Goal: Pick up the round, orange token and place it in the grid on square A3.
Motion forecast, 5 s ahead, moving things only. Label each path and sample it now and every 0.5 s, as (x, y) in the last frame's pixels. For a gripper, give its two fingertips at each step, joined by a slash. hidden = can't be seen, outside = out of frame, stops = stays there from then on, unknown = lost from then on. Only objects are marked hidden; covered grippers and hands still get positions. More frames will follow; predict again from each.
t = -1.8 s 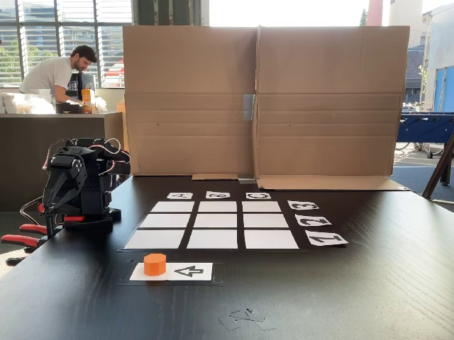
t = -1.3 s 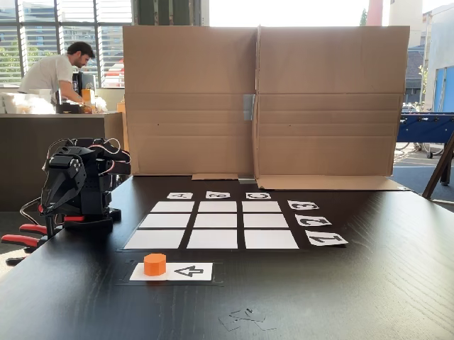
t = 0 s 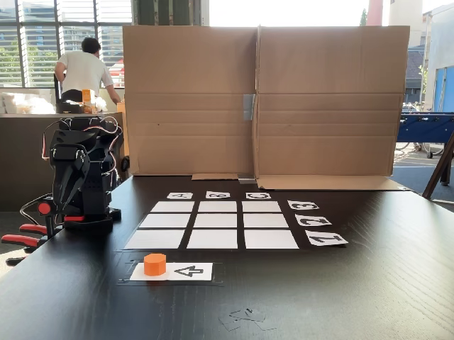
orange token: (155, 264) (155, 264) (155, 264) (155, 264) (155, 264) (155, 264) (155, 264) (155, 264) (147, 262) (135, 247) (130, 229)
black robot gripper: (60, 206)/(60, 203) (64, 197)/(65, 194) (90, 206)/(99, 191) (108, 214)/(128, 199) (119, 226)/(146, 222) (128, 242)/(158, 241) (132, 252)/(170, 250) (135, 262)/(182, 259) (135, 265)/(155, 268) (123, 251)/(143, 251) (118, 234)/(140, 231)

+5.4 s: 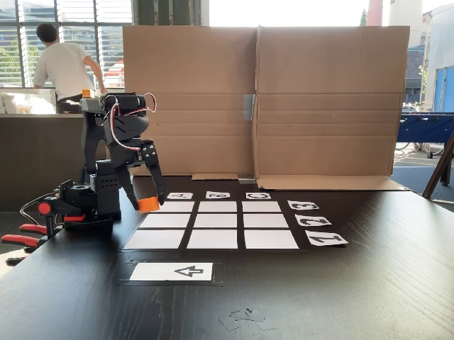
orange token: (149, 205) (167, 189) (175, 180) (171, 183) (169, 192) (169, 201) stops
black robot gripper: (138, 210)/(162, 205) (161, 194)/(178, 189) (174, 184)/(183, 179) (172, 187)/(175, 181) (170, 196)/(173, 191) (169, 204)/(175, 196) (169, 207)/(182, 188) (182, 196)/(200, 171) (191, 173)/(209, 151) (136, 149)/(142, 140) (50, 171)/(50, 167)

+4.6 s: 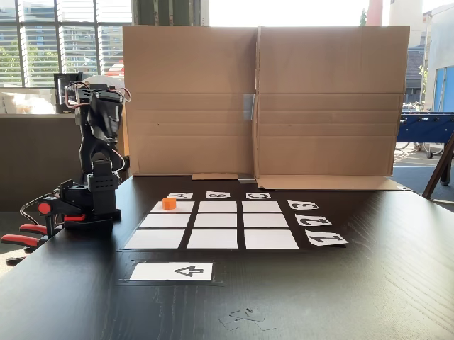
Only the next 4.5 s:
black robot gripper: (113, 144)/(116, 140) (34, 178)/(34, 174) (33, 194)/(33, 190) (33, 211)/(32, 206) (33, 212)/(32, 207) stops

